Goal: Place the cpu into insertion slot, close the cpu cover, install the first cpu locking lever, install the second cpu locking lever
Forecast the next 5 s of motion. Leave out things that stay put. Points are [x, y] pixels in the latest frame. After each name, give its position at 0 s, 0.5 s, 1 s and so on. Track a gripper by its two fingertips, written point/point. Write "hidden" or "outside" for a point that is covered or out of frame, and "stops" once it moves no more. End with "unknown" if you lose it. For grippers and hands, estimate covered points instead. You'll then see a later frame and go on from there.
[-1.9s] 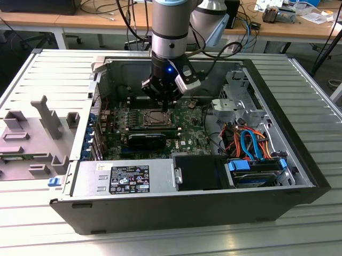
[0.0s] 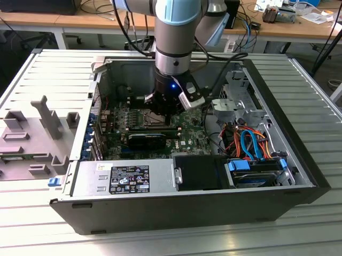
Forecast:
metal CPU locking lever: [156, 118] [155, 120] [155, 121] [154, 123] [154, 124] stops
gripper: [167, 123]/[167, 123] [167, 125]/[167, 125] [166, 126]/[166, 126] [159, 126]/[159, 126] [151, 126]/[151, 126] [147, 126]/[147, 126] [144, 126]/[143, 126] stops

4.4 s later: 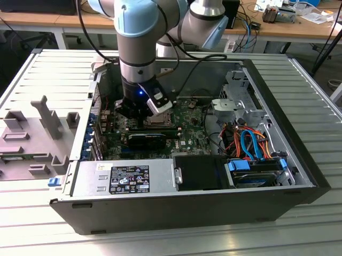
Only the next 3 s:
gripper: [141, 126]/[141, 126] [141, 125]/[141, 125] [141, 125]/[141, 125] [141, 124]/[141, 124] [147, 124]/[147, 124] [154, 123]/[154, 123] [158, 123]/[158, 123]

